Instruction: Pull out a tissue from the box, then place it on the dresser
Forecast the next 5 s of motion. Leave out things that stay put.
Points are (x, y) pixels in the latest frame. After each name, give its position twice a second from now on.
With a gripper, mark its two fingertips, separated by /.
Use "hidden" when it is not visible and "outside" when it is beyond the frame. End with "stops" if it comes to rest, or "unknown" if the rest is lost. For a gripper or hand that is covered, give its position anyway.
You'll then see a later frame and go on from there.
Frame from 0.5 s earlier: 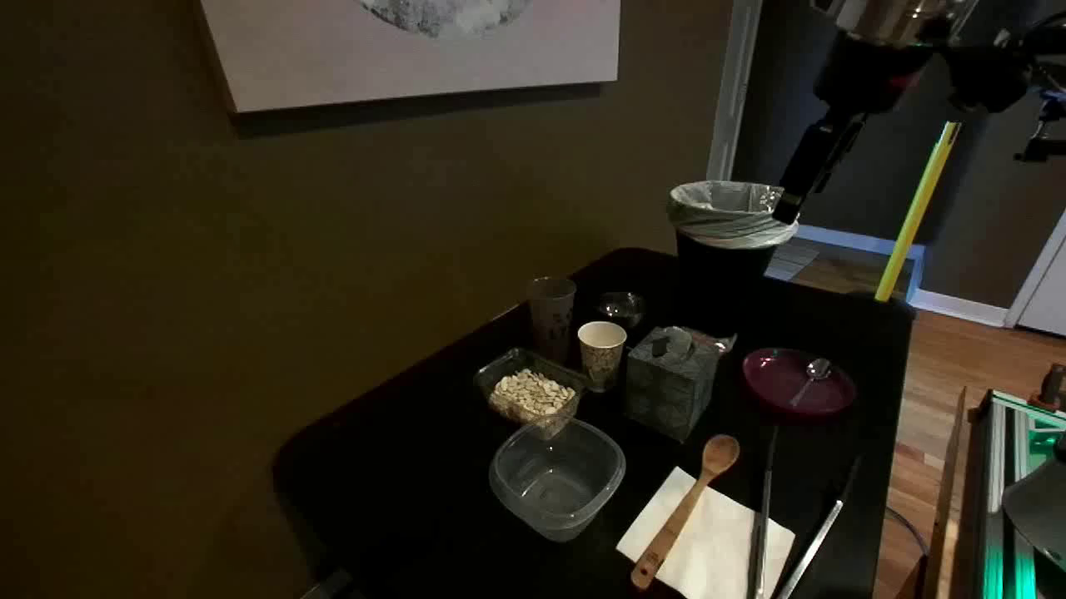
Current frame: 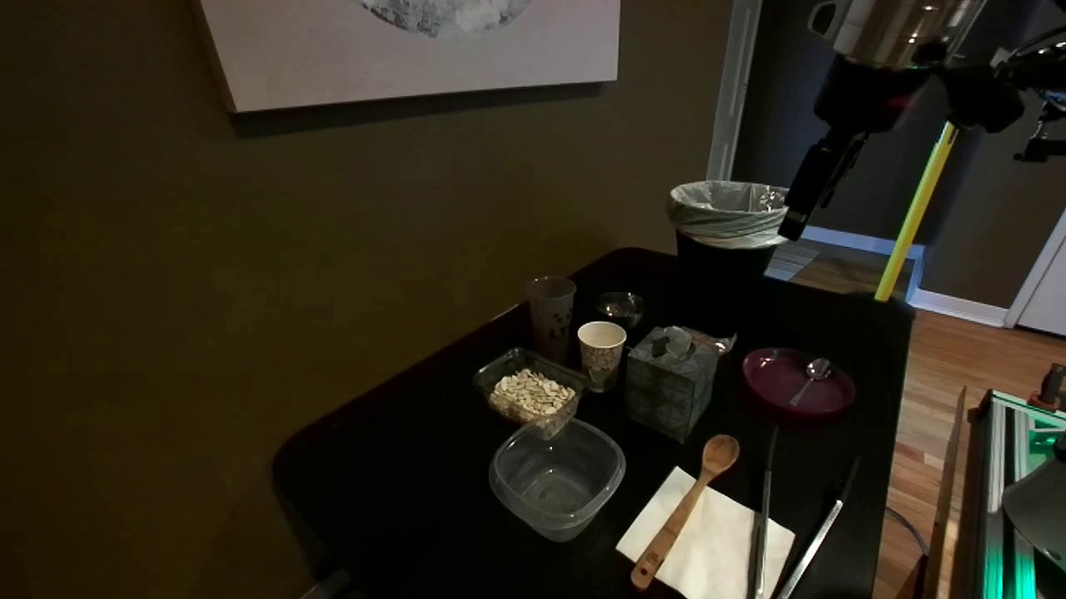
gripper: (814, 206)/(788, 237) (800, 208)/(770, 234) (765, 239)/(741, 269) (755, 246)/(732, 275) (722, 258)/(698, 283) (703, 289)/(680, 315) (687, 307)/(662, 331) (679, 315)/(654, 339) (676, 327)/(657, 345) (670, 329)/(665, 334) (668, 311)/(668, 311)

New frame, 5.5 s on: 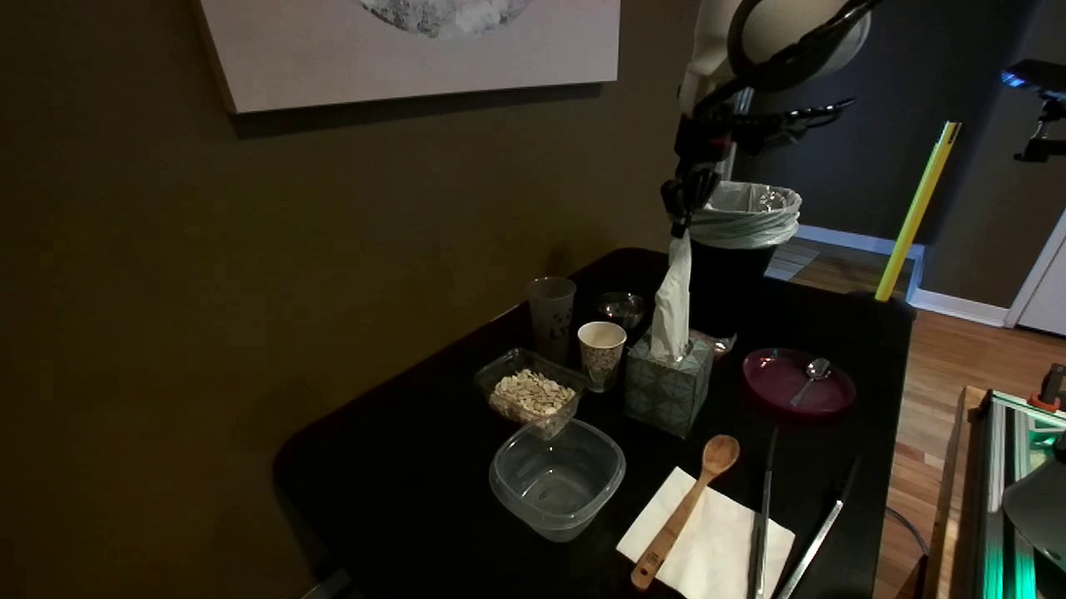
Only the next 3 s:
white tissue: (671, 304) (695, 254) (709, 244) (715, 285) (721, 326) (721, 351) (721, 353)
gripper: (680, 235)/(679, 235) (703, 175)/(702, 175) (735, 147)/(734, 147) (753, 148)/(752, 148) (763, 150)/(747, 150) (767, 149)/(727, 148) (757, 178)/(719, 183)

